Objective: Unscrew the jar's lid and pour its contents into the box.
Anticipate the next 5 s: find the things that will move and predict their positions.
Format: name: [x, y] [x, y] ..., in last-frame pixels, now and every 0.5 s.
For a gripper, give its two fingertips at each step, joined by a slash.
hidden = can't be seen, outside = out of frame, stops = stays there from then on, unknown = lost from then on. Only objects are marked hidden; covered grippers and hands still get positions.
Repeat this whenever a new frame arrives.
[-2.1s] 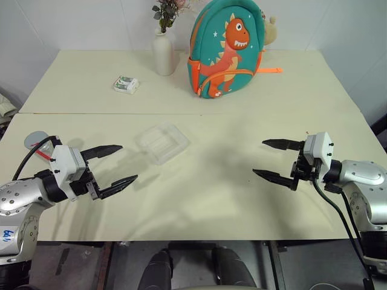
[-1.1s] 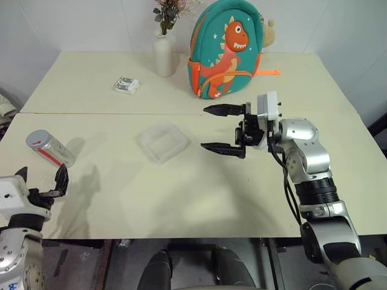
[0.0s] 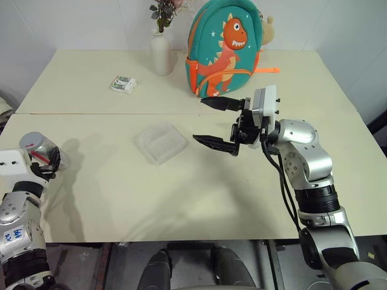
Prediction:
silver jar with red stripe: [47, 153] [70, 135] [123, 139] [163, 146] [165, 148] [174, 159] [171, 158] [166, 153] [163, 149] stops
grey lid with red arrow: [31, 141] [59, 122] [116, 124] [158, 130] [161, 131] [172, 142] [169, 140] [163, 135] stops
left gripper: [31, 150]/[57, 147] [57, 133]/[82, 132] [116, 131]/[133, 140] [158, 135]/[170, 150] [161, 136]/[174, 151] [172, 146]/[183, 165] [168, 145]/[179, 163] [164, 140]/[175, 157] [161, 137]/[172, 153] stops
right gripper: [200, 100]/[192, 136] [203, 98]/[195, 133] [185, 107]/[174, 137] [163, 115]/[151, 141] [156, 119]/[151, 141] [160, 130]/[167, 155] [156, 125]/[162, 152] [151, 114]/[152, 145] [146, 109]/[144, 141] [157, 106]/[154, 137] [191, 96]/[187, 123]

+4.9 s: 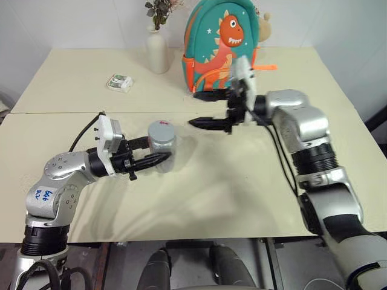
silver jar with red stripe: [163, 150] [166, 152] [167, 149] [168, 147] [169, 146] [169, 146] [169, 146] [169, 147] [161, 143] [150, 135] [131, 132]
grey lid with red arrow: [162, 132] [164, 134] [165, 130] [165, 127] [166, 126] [167, 126] [167, 126] [171, 110] [202, 93] [229, 139] [230, 147]
left gripper: [161, 138]/[172, 153] [163, 140]/[174, 156] [164, 137]/[175, 153] [165, 135]/[176, 149] [166, 134]/[177, 149] [166, 134]/[177, 149] [166, 134]/[178, 149] [166, 135]/[178, 149] [158, 133]/[171, 147] [147, 125]/[161, 139] [127, 122]/[142, 134]
right gripper: [193, 95]/[188, 122] [183, 97]/[184, 124] [185, 97]/[184, 124] [186, 98]/[183, 124] [185, 101]/[183, 125] [175, 107]/[173, 130] [164, 113]/[164, 135] [163, 101]/[162, 121] [199, 87]/[194, 99] [230, 130]/[219, 141] [221, 124]/[211, 142]

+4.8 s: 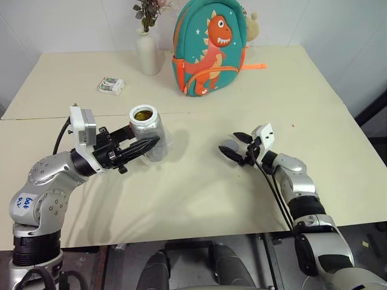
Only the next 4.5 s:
silver jar with red stripe: [149, 134] [104, 129] [98, 127] [108, 126] [104, 108] [97, 95] [90, 82] [72, 102] [72, 124] [73, 145]
left gripper: [146, 123]/[160, 138] [99, 119]/[116, 129] [93, 118]/[109, 127] [103, 118]/[120, 128] [97, 100]/[113, 114] [92, 87]/[108, 102] [87, 74]/[103, 91] [64, 97]/[87, 105] [61, 121]/[88, 123] [58, 144]/[88, 141]
right gripper: [233, 134]/[218, 147] [204, 109]/[199, 136] [202, 103]/[200, 134] [208, 111]/[206, 140] [206, 114]/[203, 141] [204, 113]/[200, 140] [202, 113]/[196, 138] [198, 115]/[193, 141] [194, 116]/[190, 143] [190, 117]/[186, 144]

